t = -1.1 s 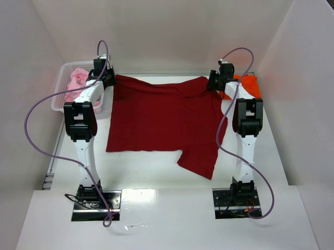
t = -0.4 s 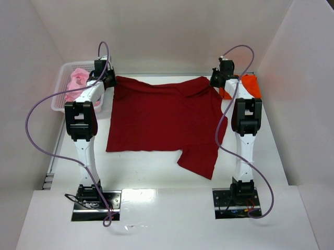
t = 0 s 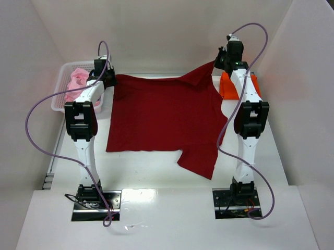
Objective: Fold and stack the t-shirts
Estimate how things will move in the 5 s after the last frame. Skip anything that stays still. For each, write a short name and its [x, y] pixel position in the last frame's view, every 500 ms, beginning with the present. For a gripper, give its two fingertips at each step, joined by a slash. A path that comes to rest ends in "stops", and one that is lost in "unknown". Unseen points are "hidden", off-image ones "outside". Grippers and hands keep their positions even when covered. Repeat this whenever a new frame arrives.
dark red t-shirt: [170, 118] [170, 117] [170, 117] [170, 122] [171, 128] [171, 130] [171, 130] [171, 129] [170, 124] [170, 117] [170, 114]
left gripper: [117, 83]/[116, 80] [117, 83]/[116, 80] [115, 82]/[114, 79] [115, 90]/[113, 87] [113, 97]/[112, 94] [113, 106]/[112, 102] [113, 108]/[112, 105] [114, 100]/[113, 97] [115, 89]/[114, 86] [116, 79]/[115, 76] [117, 74]/[116, 71]
right gripper: [214, 64]/[214, 61] [218, 60]/[218, 57] [221, 62]/[220, 60] [219, 78]/[218, 76] [217, 99]/[217, 96] [212, 118]/[211, 116] [212, 127]/[211, 124] [214, 107]/[213, 105] [217, 82]/[216, 79] [218, 62]/[218, 59] [219, 53]/[218, 51]

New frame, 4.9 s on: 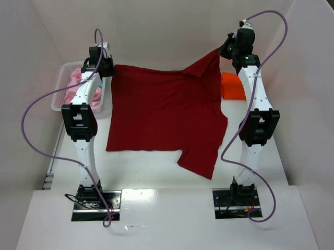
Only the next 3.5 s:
dark red t-shirt: [170, 113] [170, 116] [169, 119] [171, 124] [171, 125] stops
left gripper: [116, 73]/[115, 70] [118, 77]/[117, 74] [119, 80]/[118, 77] [119, 98]/[118, 95] [118, 98]/[117, 95] [118, 99]/[117, 96] [117, 101]/[116, 98] [116, 103]/[115, 100]
right gripper: [220, 51]/[219, 48] [216, 59]/[216, 57] [212, 76]/[211, 74] [211, 94]/[210, 91] [212, 108]/[211, 106] [211, 119]/[210, 116] [213, 119]/[212, 116] [214, 114]/[213, 111]

